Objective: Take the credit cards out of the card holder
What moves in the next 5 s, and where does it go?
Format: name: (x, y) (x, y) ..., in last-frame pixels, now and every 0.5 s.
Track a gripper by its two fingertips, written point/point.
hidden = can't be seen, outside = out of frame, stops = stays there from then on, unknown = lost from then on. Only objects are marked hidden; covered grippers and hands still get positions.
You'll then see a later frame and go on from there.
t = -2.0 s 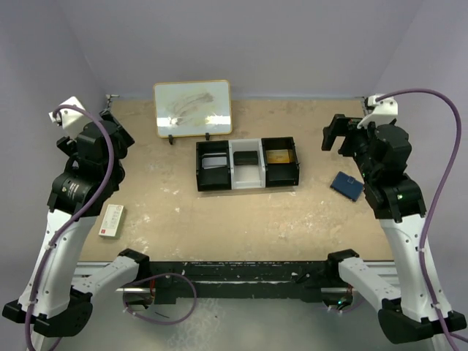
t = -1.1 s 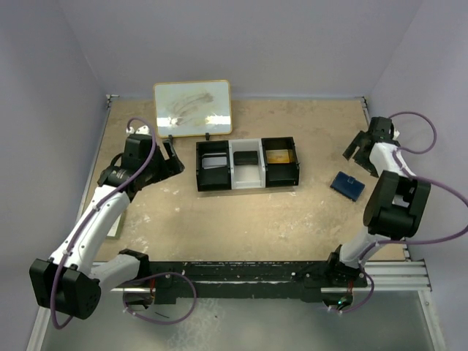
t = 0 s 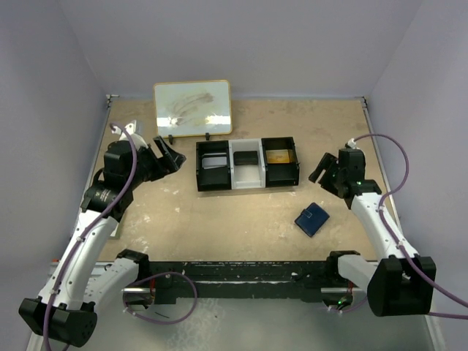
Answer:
blue card holder: (312, 219) (301, 219) (290, 219) (280, 222) (271, 225) (264, 225) (244, 215) hidden hidden (249, 232) (249, 232)
robot's left gripper: (166, 164)/(184, 157) (181, 177)/(194, 169) (205, 192)/(219, 187) (237, 210)/(251, 207) (252, 220)/(265, 218) (258, 225)/(264, 223) (242, 212)/(246, 212) (225, 216)/(229, 217) (239, 222)/(253, 227) (232, 212)/(255, 216) (217, 222)/(238, 219)
robot's right gripper: (310, 176)/(327, 186) (310, 199)/(325, 211) (289, 203)/(299, 209) (279, 203)/(290, 208) (280, 223)/(284, 225) (270, 222)/(272, 223) (271, 210)/(278, 214) (275, 207)/(283, 211) (278, 207)/(288, 211) (277, 206)/(287, 211) (270, 212)/(277, 214)

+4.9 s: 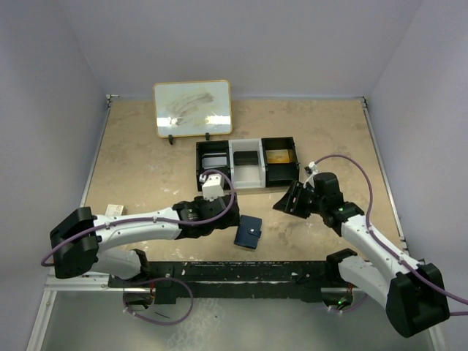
robot's left gripper: (216, 217)/(238, 215) (220, 226)/(237, 222) (216, 223)/(231, 217) (214, 224)/(229, 218) (221, 230)/(235, 226) (236, 229)/(247, 227) (237, 229)/(244, 228) (237, 229)/(244, 228) (236, 229)/(242, 228) stops
robot's right gripper: (274, 207)/(282, 209) (260, 218)/(268, 219) (248, 225)/(255, 226) (248, 229)/(257, 229) (250, 230)/(255, 230) (248, 233)/(251, 233) (252, 227)/(253, 227) (251, 231)/(257, 232) (244, 231)/(253, 232) (244, 233)/(251, 233) (254, 231)/(254, 231)

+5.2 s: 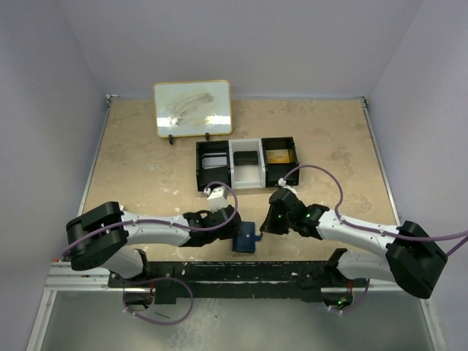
blue card holder: (244, 237) (244, 237) (245, 235) (245, 229) (238, 219) (237, 218) (244, 217) stops
robot's left gripper: (235, 228)/(239, 228) (235, 228)/(239, 227) (235, 228)/(239, 227) (227, 225)/(238, 223) (200, 218)/(214, 213) (204, 219)/(219, 214) (217, 221)/(232, 218) (222, 214)/(235, 212) (223, 216)/(235, 214) (222, 216)/(235, 214) (236, 217)/(244, 217)
robot's right gripper: (261, 229)/(261, 229) (265, 235)/(268, 235) (260, 236)/(261, 236) (257, 222)/(257, 222) (238, 207)/(238, 207) (263, 213)/(263, 213) (269, 227)/(269, 227) stops

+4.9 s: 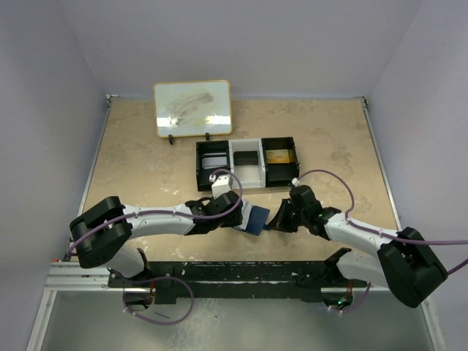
robot's left gripper: (233, 217)/(241, 216) (248, 220)/(255, 220) (249, 223)/(257, 223) (248, 225)/(256, 225) (239, 215)/(253, 214) (225, 216)/(235, 216) (229, 217)/(232, 217) (233, 224)/(236, 224) (231, 218)/(238, 217) (238, 216)/(241, 217) (237, 218)/(239, 218)
robot's right gripper: (268, 226)/(268, 226) (268, 226)/(268, 226) (269, 207)/(274, 209) (256, 209)/(257, 209) (260, 222)/(260, 222) (260, 222)/(260, 222) (255, 216)/(256, 217) (249, 214)/(251, 215) (252, 219)/(254, 220) stops

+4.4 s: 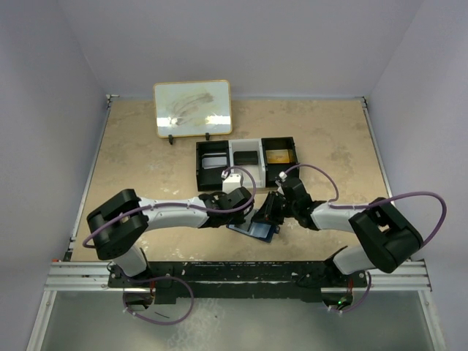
black credit card: (245, 219) (246, 219) (246, 220) (249, 221) (253, 222) (254, 222) (254, 222) (255, 222) (255, 222) (258, 223) (259, 222)
robot's left gripper: (237, 216)/(242, 216) (237, 218)/(240, 218) (236, 218)/(238, 218) (237, 218)/(239, 218) (236, 220)/(238, 220) (233, 219)/(239, 219) (247, 220)/(250, 220) (247, 220)/(248, 221) (247, 221)/(248, 221) (246, 220)/(250, 220) (250, 223)/(253, 224)
robot's right gripper: (252, 218)/(254, 219) (251, 219)/(252, 219) (251, 219)/(251, 219) (256, 221)/(256, 221) (261, 222)/(261, 222) (262, 222)/(262, 222) (262, 222)/(262, 222) (263, 221)/(264, 222) (262, 220)/(262, 220) (267, 222)/(267, 222) (266, 220)/(266, 220)

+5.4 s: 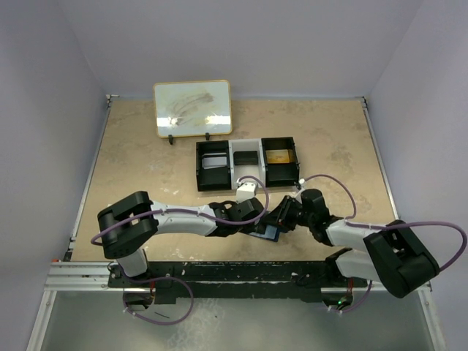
black credit card: (260, 222) (260, 222) (261, 222) (261, 222) (261, 222) (263, 220) (266, 215) (274, 199) (261, 178) (250, 165) hidden
robot's left gripper: (250, 224)/(252, 224) (250, 224)/(252, 224) (250, 224)/(251, 224) (250, 224)/(252, 224) (250, 224)/(252, 224) (250, 224)/(251, 224) (250, 223)/(251, 223) (237, 216)/(248, 218) (183, 187)/(201, 186) (151, 180)/(171, 175) (148, 180)/(169, 175)
robot's right gripper: (262, 219)/(265, 221) (263, 221)/(263, 221) (265, 221)/(266, 222) (262, 220)/(263, 221) (260, 219)/(262, 221) (260, 220)/(260, 220) (273, 208)/(273, 208) (276, 197)/(276, 197) (265, 177)/(265, 177) (254, 157)/(254, 157) (248, 158)/(248, 158)

